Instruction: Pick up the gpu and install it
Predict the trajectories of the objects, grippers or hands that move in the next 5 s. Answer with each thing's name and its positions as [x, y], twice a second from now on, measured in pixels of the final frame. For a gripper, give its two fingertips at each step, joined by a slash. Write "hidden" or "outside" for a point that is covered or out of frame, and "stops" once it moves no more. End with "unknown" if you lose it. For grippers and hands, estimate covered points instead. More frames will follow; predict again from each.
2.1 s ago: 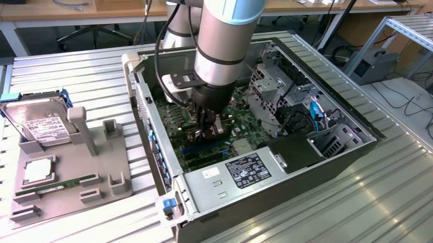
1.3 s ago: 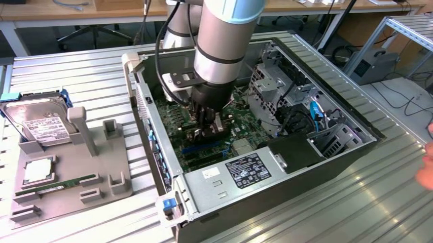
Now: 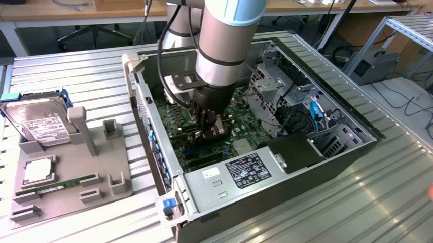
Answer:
gripper: [201, 133]/[204, 139] [201, 134]/[204, 139] [201, 133]/[204, 140] [200, 131]/[205, 142] [200, 128]/[205, 139] [200, 123]/[205, 134] [206, 125]/[209, 130] [214, 125]/[214, 125] [216, 125]/[216, 125] [216, 125]/[217, 125] [212, 126]/[212, 126]

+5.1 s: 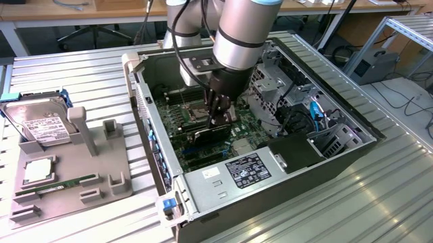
gripper: [210, 126]/[210, 127] [201, 129]/[201, 129] [193, 131]/[193, 131] [189, 132]/[189, 132] [188, 132]/[188, 133] [188, 133]/[188, 133] [188, 133]/[188, 133] [188, 133]/[188, 133] [188, 133]/[188, 133] [188, 131]/[188, 131] [194, 129]/[194, 130]

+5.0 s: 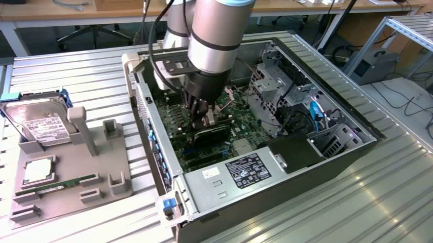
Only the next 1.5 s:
gripper: [194, 129]/[194, 130] [203, 127]/[203, 127] [208, 126]/[208, 126] [208, 125]/[209, 126]

